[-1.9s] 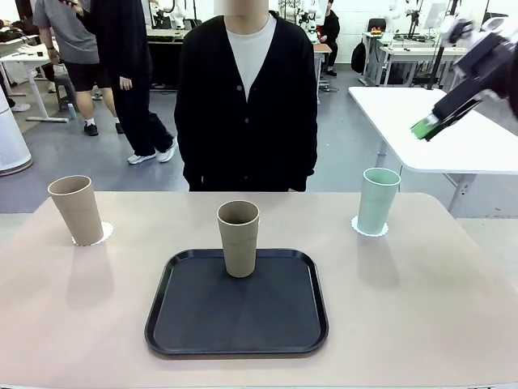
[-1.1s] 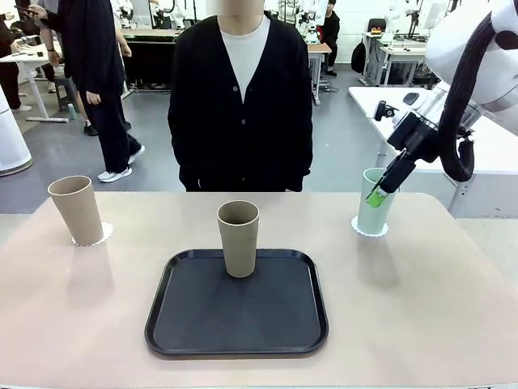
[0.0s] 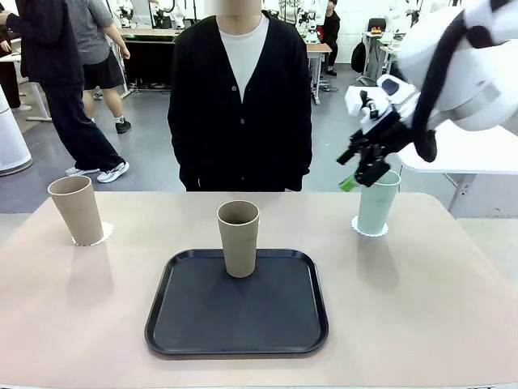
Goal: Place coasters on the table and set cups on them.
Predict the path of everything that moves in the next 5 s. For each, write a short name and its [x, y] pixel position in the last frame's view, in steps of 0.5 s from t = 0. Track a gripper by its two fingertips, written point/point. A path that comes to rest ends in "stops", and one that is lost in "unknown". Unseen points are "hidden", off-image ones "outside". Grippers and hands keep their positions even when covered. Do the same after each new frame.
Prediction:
robot's right gripper: [339, 164]/[342, 188] [292, 165]/[296, 189] [277, 183]/[285, 207] [279, 182]/[287, 206] [283, 189]/[288, 212] [281, 208]/[281, 233] [267, 211]/[267, 236] [257, 215]/[258, 238] stops

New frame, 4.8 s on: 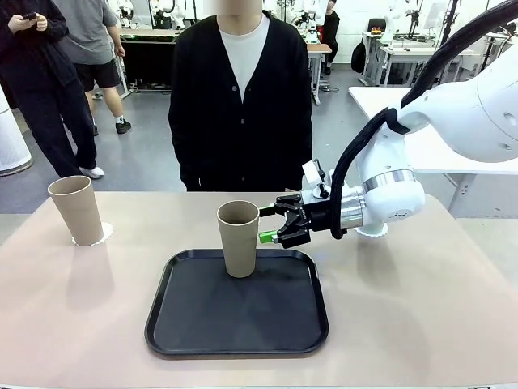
brown cup: [239, 238] [239, 238] [239, 238] [239, 238] [239, 238] [239, 238] [238, 238] [238, 229] [240, 193] [244, 182] [257, 167]
robot's right gripper: [259, 215]/[260, 238] [259, 222]/[261, 246] [254, 233]/[256, 258] [249, 232]/[251, 256] [240, 235]/[243, 259] [231, 240]/[233, 260] [230, 239]/[232, 260] [227, 227]/[234, 250] [227, 191]/[236, 213] [228, 194]/[237, 215] [252, 171]/[270, 187]

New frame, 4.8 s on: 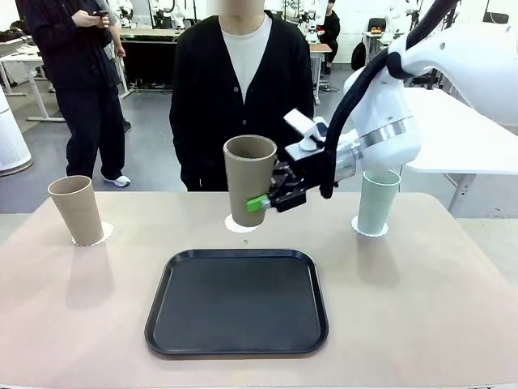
brown cup: [249, 179] [268, 150] [242, 148] [240, 146] [241, 153] [244, 165] [245, 175] [244, 181] [244, 181] [243, 186] [242, 191]
robot's right gripper: [235, 184]/[247, 205] [251, 160]/[274, 171] [229, 157]/[249, 167] [228, 154]/[245, 166] [235, 158]/[252, 170] [235, 173]/[251, 185] [233, 182]/[248, 195] [234, 186]/[247, 199] [233, 186]/[246, 200] [232, 198]/[247, 211] [230, 196]/[244, 209]

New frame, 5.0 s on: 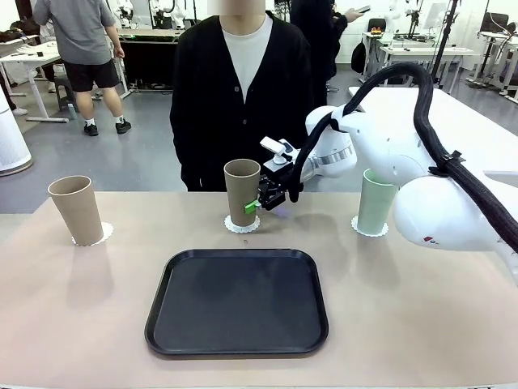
robot's right gripper: [230, 196]/[244, 209] [229, 194]/[240, 208] [231, 198]/[242, 211] [232, 197]/[245, 212] [232, 196]/[246, 211] [238, 195]/[253, 209] [240, 194]/[255, 208] [237, 195]/[252, 209] [234, 196]/[248, 208] [241, 195]/[253, 205] [244, 195]/[256, 205]

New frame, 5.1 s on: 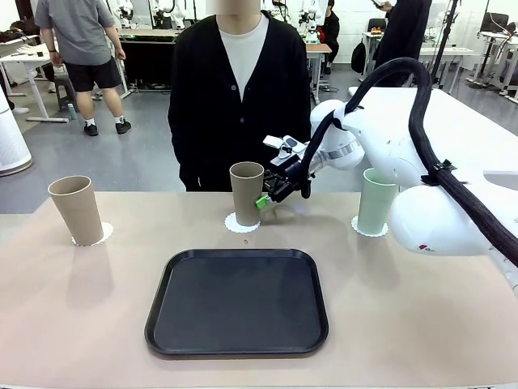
robot's right gripper: [245, 195]/[257, 205] [256, 188]/[265, 197] [284, 173]/[284, 182] [315, 194]/[305, 203] [353, 201]/[333, 208] [356, 202]/[335, 210] [357, 201]/[335, 209] [357, 201]/[335, 209] [358, 201]/[337, 207] [438, 196]/[442, 172] [481, 216]/[500, 185]

